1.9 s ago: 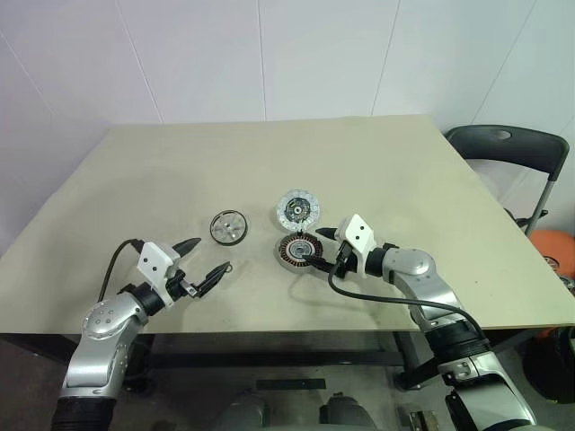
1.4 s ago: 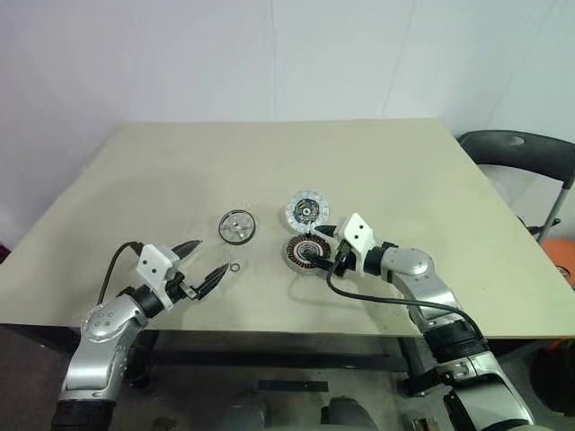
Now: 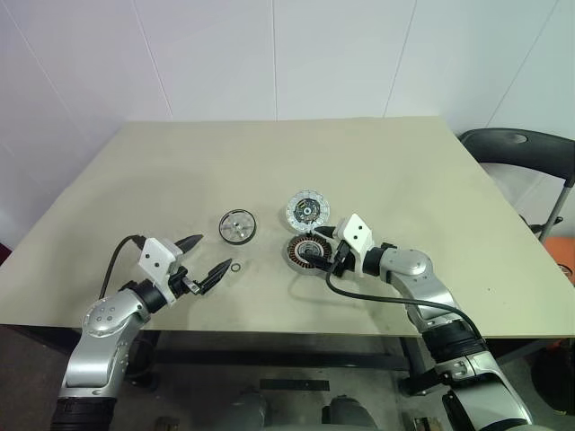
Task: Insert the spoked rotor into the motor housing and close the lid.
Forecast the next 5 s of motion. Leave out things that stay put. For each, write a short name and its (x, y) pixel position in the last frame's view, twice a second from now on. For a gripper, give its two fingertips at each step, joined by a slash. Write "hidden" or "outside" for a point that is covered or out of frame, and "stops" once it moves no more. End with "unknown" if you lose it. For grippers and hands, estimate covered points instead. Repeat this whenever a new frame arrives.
left gripper: (203, 235)/(232, 259) (207, 242)/(235, 260) (218, 250)/(241, 265) (224, 253)/(239, 262) (230, 255)/(237, 259) (250, 245)/(255, 250) (281, 230)/(286, 235) (308, 230)/(312, 235) (314, 240)/(317, 246) (305, 242)/(309, 248) (261, 247)/(268, 251)
right gripper: (314, 228)/(300, 255) (314, 228)/(300, 255) (314, 228)/(300, 255) (314, 228)/(300, 254) (314, 227)/(300, 253) (322, 228)/(308, 253) (335, 230)/(321, 254) (346, 232)/(332, 256) stops

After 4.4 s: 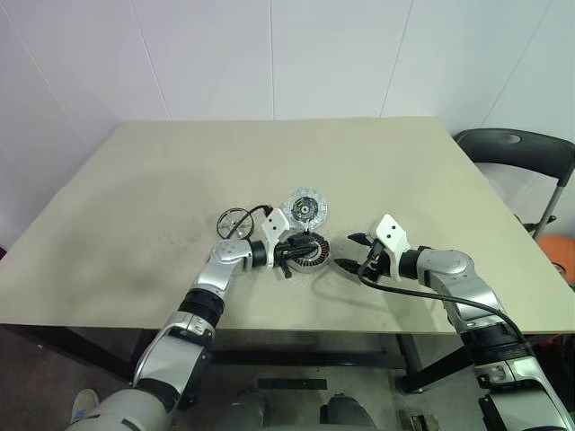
left gripper: (314, 241)/(317, 247) (270, 246)/(276, 250) (226, 251)/(234, 253) (223, 246)/(242, 254) (224, 246)/(239, 252) (234, 248)/(244, 252) (248, 245)/(255, 249) (266, 229)/(272, 234) (293, 226)/(299, 232) (310, 234)/(314, 241) (313, 239)/(317, 246)

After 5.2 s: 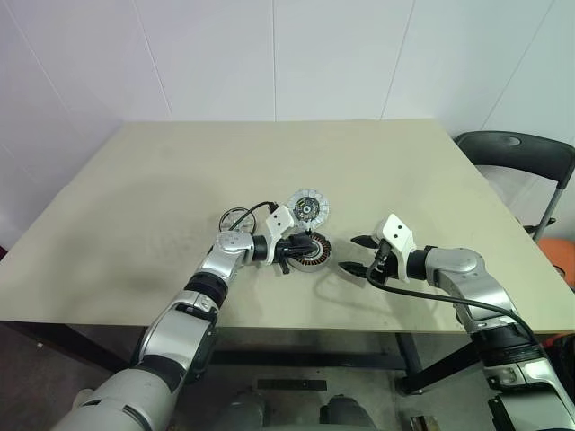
spoked rotor: (237, 224) (237, 224) (237, 224) (234, 225) (236, 225) (238, 224) (240, 224) (241, 221) (248, 217) (261, 210) (288, 216)
left gripper: (313, 240)/(317, 248) (309, 237)/(315, 249) (302, 217)/(312, 233) (249, 204)/(254, 207) (197, 219)/(218, 216) (221, 227)/(234, 222) (237, 229)/(248, 221) (251, 223)/(258, 216) (246, 218)/(252, 211) (254, 209)/(261, 203) (280, 215)/(286, 209)
right gripper: (350, 240)/(338, 264) (351, 241)/(339, 265) (351, 241)/(339, 265) (349, 243)/(337, 268) (345, 245)/(333, 269) (345, 245)/(333, 269) (345, 245)/(333, 269) (346, 245)/(334, 269) (351, 242)/(340, 266) (357, 247)/(347, 271) (359, 250)/(349, 275)

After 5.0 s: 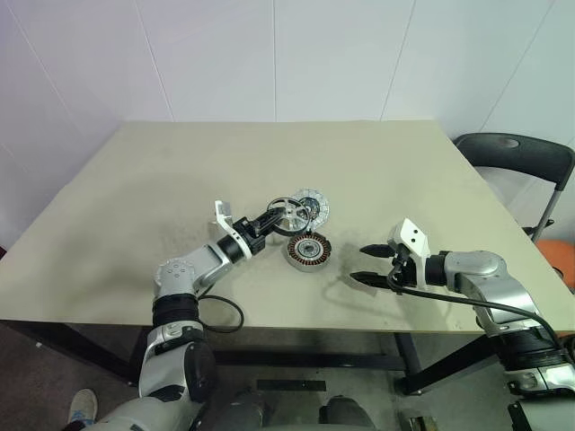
spoked rotor: (288, 216) (311, 231) (310, 234) (311, 238) (311, 239) (311, 241) (309, 245) (307, 251) (305, 256) stops
round motor lid with circuit board: (307, 209) (307, 209) (307, 209) (307, 209) (307, 209) (307, 209) (317, 214) (328, 221) (338, 226) stops
left gripper: (280, 215)/(286, 209) (304, 229)/(308, 223) (303, 233)/(308, 226) (304, 236)/(309, 230) (304, 238)/(309, 231) (304, 239)/(309, 233) (301, 236)/(306, 230) (297, 233)/(303, 226) (294, 231)/(300, 225) (301, 228)/(305, 224) (304, 239)/(308, 238)

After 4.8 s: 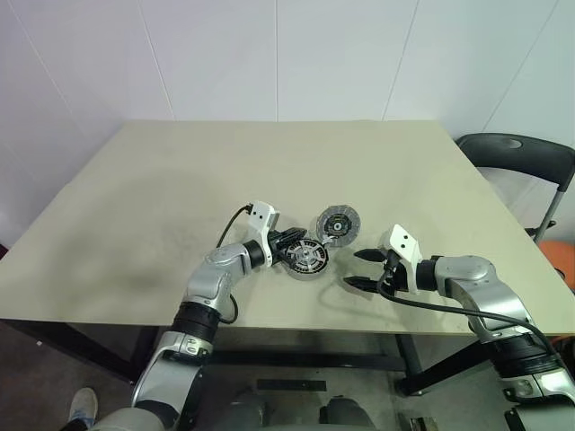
spoked rotor: (305, 256) (305, 256) (305, 256) (305, 256) (303, 255) (301, 254) (300, 252) (301, 251) (301, 251) (290, 257) (287, 255)
motor housing with copper coils: (304, 259) (304, 259) (304, 259) (304, 259) (302, 258) (301, 257) (300, 255) (300, 254) (300, 254) (289, 261) (286, 258)
round motor lid with circuit board: (338, 226) (337, 226) (337, 226) (337, 226) (336, 226) (338, 228) (340, 229) (341, 230) (341, 230) (333, 243) (333, 243)
left gripper: (303, 233)/(307, 230) (305, 249)/(309, 251) (282, 249)/(285, 251) (260, 253)/(263, 255) (254, 248)/(256, 251) (254, 243)/(256, 246) (252, 244)/(255, 247) (250, 246)/(253, 249) (248, 248)/(251, 251) (248, 250)/(251, 253) (245, 253)/(248, 255)
right gripper: (353, 254)/(343, 278) (352, 254)/(342, 278) (326, 252)/(324, 283) (316, 253)/(317, 287) (312, 253)/(319, 285) (310, 253)/(319, 276) (310, 254)/(318, 268) (310, 254)/(315, 267) (309, 254)/(315, 267) (297, 262)/(299, 274) (291, 260)/(292, 273)

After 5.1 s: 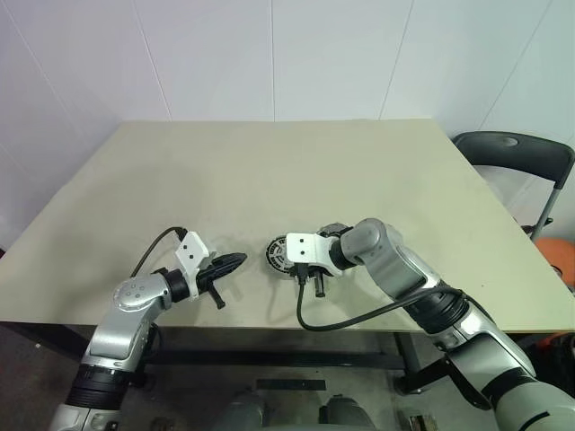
motor housing with copper coils: (287, 257) (284, 258) (280, 259) (276, 259) stops
round motor lid with circuit board: (333, 242) (327, 239) (323, 238) (318, 238) (304, 240) (281, 244) (277, 250) (277, 256) stops
left gripper: (244, 254)/(247, 256) (244, 254)/(247, 256) (246, 247)/(249, 249) (248, 239)/(251, 241) (247, 235)/(250, 238) (245, 236)/(248, 239) (244, 238)/(246, 241) (243, 240)/(245, 243) stops
right gripper: (290, 260)/(291, 272) (279, 223)/(278, 239) (311, 218)/(309, 230) (354, 221)/(353, 228) (330, 234)/(329, 239) (294, 244)/(293, 248) (277, 253)/(276, 257) (265, 262)/(263, 266) stops

